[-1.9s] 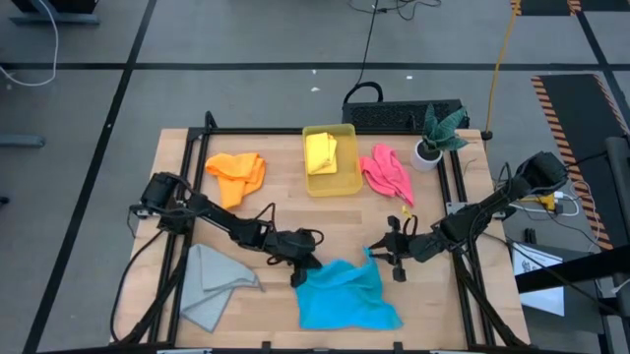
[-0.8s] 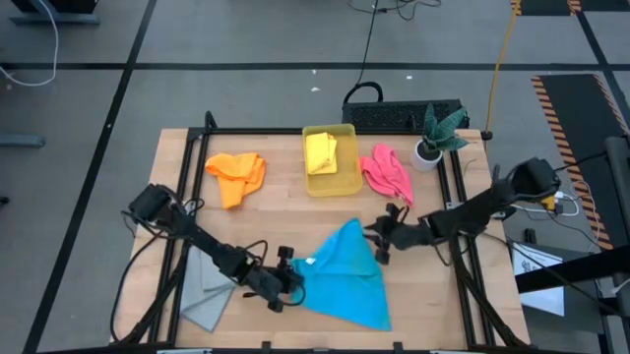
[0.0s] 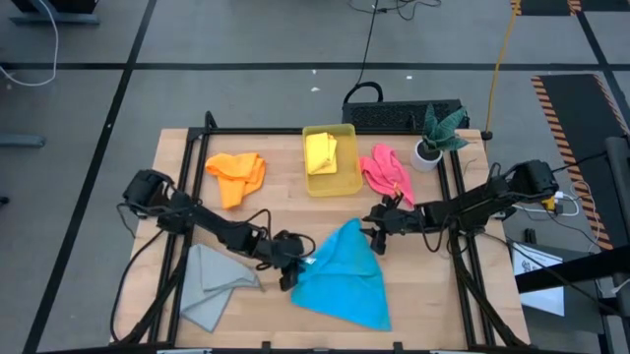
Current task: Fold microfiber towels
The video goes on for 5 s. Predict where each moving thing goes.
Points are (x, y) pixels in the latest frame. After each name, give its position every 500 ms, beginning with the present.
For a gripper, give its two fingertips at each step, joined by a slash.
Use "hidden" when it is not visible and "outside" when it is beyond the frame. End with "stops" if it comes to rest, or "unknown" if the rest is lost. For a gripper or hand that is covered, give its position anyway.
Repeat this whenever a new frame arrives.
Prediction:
robot's left gripper: (304, 263)/(305, 271) (302, 284)/(301, 291) (296, 266)/(298, 273) (304, 275)/(304, 283) (307, 278)/(307, 286) (307, 276)/(307, 284) (311, 265)/(311, 274) (310, 268)/(311, 276) (309, 279)/(309, 286) (306, 282)/(306, 282) (294, 239)/(294, 239)
robot's right gripper: (359, 229)/(361, 220) (359, 230)/(361, 221) (357, 230)/(360, 221) (357, 230)/(360, 221) (352, 220)/(354, 211) (346, 225)/(346, 221) (357, 218)/(357, 218) (369, 250)/(369, 250) (372, 249)/(372, 249) (372, 248)/(372, 248) (370, 236)/(370, 236)

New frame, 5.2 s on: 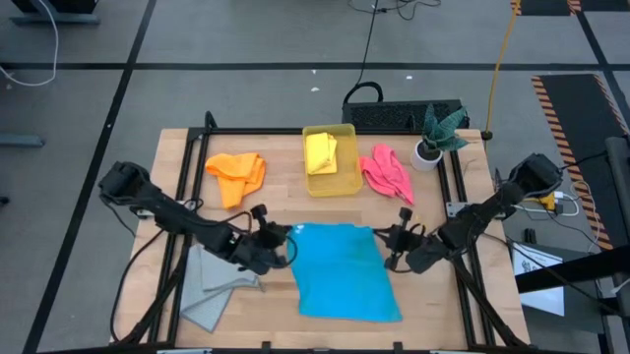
blue microfiber towel: (344, 271) (378, 287) (412, 302) (405, 285) (342, 241) (341, 251) (340, 257) (340, 257) (340, 257) (343, 258) (346, 259)
robot's left gripper: (292, 226)/(292, 226) (297, 236)/(297, 236) (273, 303)/(273, 303) (296, 248)/(297, 250) (299, 243)/(299, 243) (325, 263)/(325, 265) (337, 242)/(338, 257) (341, 252)/(339, 265) (352, 264)/(349, 276) (349, 287)/(346, 295) (342, 289)/(342, 289)
robot's right gripper: (373, 230)/(373, 230) (371, 242)/(371, 242) (430, 336)/(430, 336) (379, 242)/(379, 242) (366, 236)/(366, 236) (357, 224)/(357, 224) (353, 215)/(353, 215) (353, 215)/(353, 215) (353, 215)/(353, 215) (363, 221)/(363, 221) (373, 228)/(373, 228)

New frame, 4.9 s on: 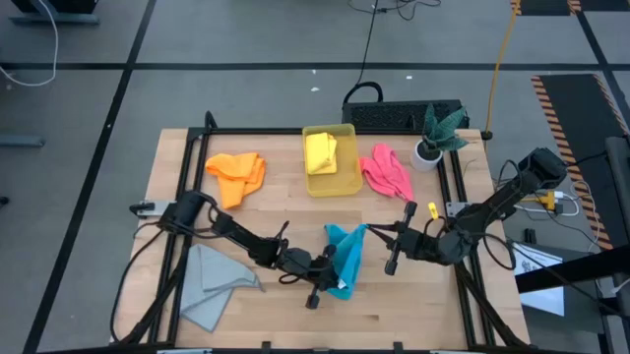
blue microfiber towel: (345, 259) (361, 290) (308, 298) (322, 292) (324, 293) (324, 294) (322, 292) (323, 305) (327, 302) (342, 309) (339, 296)
robot's left gripper: (347, 289)/(347, 289) (306, 308)/(305, 308) (302, 253)/(302, 253) (297, 281)/(297, 282) (287, 307)/(287, 307) (290, 311)/(289, 312) (291, 306)/(290, 306) (285, 317)/(284, 317) (289, 267)/(289, 268) (269, 339)/(269, 340) (296, 254)/(296, 254)
robot's right gripper: (368, 226)/(368, 226) (428, 317)/(428, 317) (383, 239)/(383, 239) (351, 249)/(351, 248) (340, 247)/(340, 238) (319, 254)/(318, 244) (317, 251)/(317, 250) (345, 293)/(345, 293) (363, 268)/(363, 268) (405, 352)/(405, 352) (365, 242)/(365, 242)

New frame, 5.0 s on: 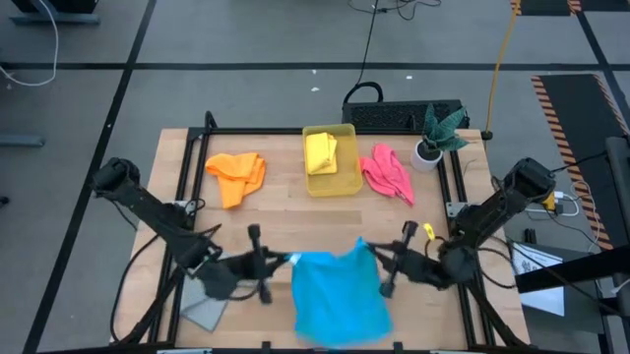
blue microfiber towel: (339, 296) (340, 286) (342, 276) (345, 265) (348, 257) (348, 258) (349, 259) (344, 263) (337, 255) (333, 227) (332, 251)
robot's left gripper: (296, 254)/(296, 254) (292, 317)/(291, 318) (303, 263)/(303, 263) (307, 229)/(307, 229) (309, 271)/(309, 272) (310, 240)/(310, 240) (307, 219)/(307, 219) (303, 268)/(303, 268) (297, 214)/(298, 214) (300, 219)/(300, 220) (299, 285)/(298, 286)
robot's right gripper: (365, 242)/(365, 242) (383, 315)/(382, 315) (370, 237)/(370, 237) (366, 214)/(366, 214) (372, 284)/(372, 283) (367, 241)/(367, 240) (373, 214)/(373, 214) (398, 289)/(397, 289) (382, 213)/(382, 213) (377, 216)/(377, 216) (372, 262)/(372, 261)

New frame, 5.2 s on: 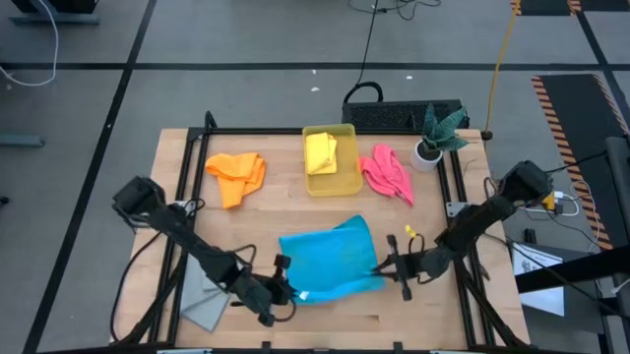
blue microfiber towel: (332, 263) (330, 266) (329, 267) (331, 271) (333, 274) (335, 276) (335, 274) (337, 272) (338, 271) (337, 254) (333, 248)
robot's left gripper: (301, 294)/(301, 294) (299, 301)/(299, 302) (297, 308)/(297, 308) (297, 309)/(296, 310) (296, 311)/(296, 312) (297, 320)/(296, 322) (298, 304)/(292, 316) (314, 262)/(313, 273) (315, 228)/(318, 238) (304, 218)/(308, 227) (307, 210)/(312, 219)
robot's right gripper: (370, 276)/(370, 274) (369, 287)/(366, 276) (360, 284)/(360, 273) (361, 286)/(361, 278) (369, 289)/(369, 287) (369, 289)/(366, 279) (362, 236)/(364, 230) (369, 225)/(370, 222) (364, 241)/(365, 238) (364, 219)/(366, 216) (360, 255)/(360, 253)

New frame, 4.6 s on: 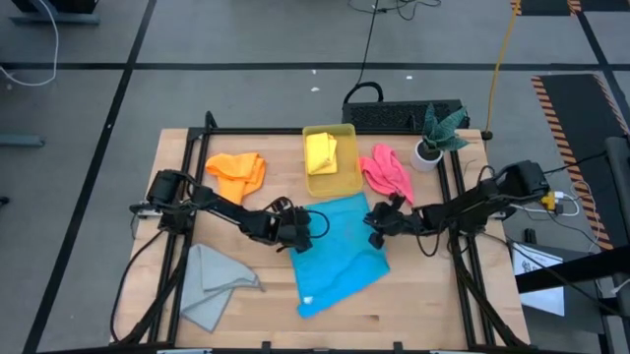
robot's left gripper: (301, 214)/(305, 223) (317, 221)/(321, 231) (321, 229)/(324, 239) (321, 229)/(323, 239) (321, 230)/(323, 240) (324, 250)/(323, 261) (314, 238)/(314, 248) (325, 208)/(326, 218) (318, 247)/(317, 258) (310, 260)/(309, 271) (294, 280)/(293, 291)
robot's right gripper: (364, 218)/(365, 215) (359, 265)/(359, 262) (359, 257)/(360, 253) (361, 258)/(361, 257) (375, 292)/(374, 292) (384, 306)/(382, 302) (372, 307)/(368, 297) (359, 274)/(359, 270) (367, 296)/(364, 289) (383, 311)/(378, 303) (372, 303)/(372, 302)

